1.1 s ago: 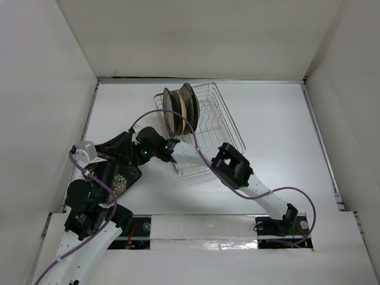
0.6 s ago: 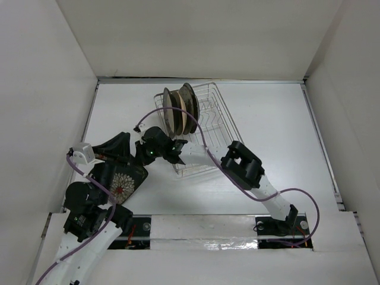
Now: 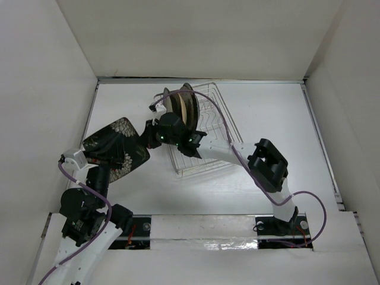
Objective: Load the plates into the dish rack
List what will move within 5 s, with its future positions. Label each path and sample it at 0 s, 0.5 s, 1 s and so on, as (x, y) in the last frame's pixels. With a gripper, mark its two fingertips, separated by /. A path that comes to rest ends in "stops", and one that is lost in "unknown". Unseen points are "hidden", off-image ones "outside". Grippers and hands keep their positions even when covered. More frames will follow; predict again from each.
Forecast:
black square floral plate: (116, 150) (152, 98) (191, 72) (223, 80) (226, 87) (219, 96) (212, 101) (210, 103) (208, 104) (205, 105) (204, 104)
robot's left gripper: (116, 132)/(121, 133) (120, 133)/(125, 133) (129, 131)/(134, 132) (130, 131)/(136, 132) (131, 131)/(137, 132) (131, 131)/(137, 132) (131, 131)/(137, 132) (132, 131)/(138, 133) (132, 131)/(138, 133) (132, 132)/(138, 133) (133, 130)/(142, 132)
robot's right gripper: (137, 140)/(137, 140) (167, 100)/(167, 100) (228, 67)/(228, 67) (262, 78)/(262, 78) (243, 82)/(243, 82) (232, 86)/(232, 86) (225, 89)/(225, 89) (219, 90)/(219, 90) (216, 91)/(216, 91) (209, 95)/(211, 94) (213, 90)/(221, 88)

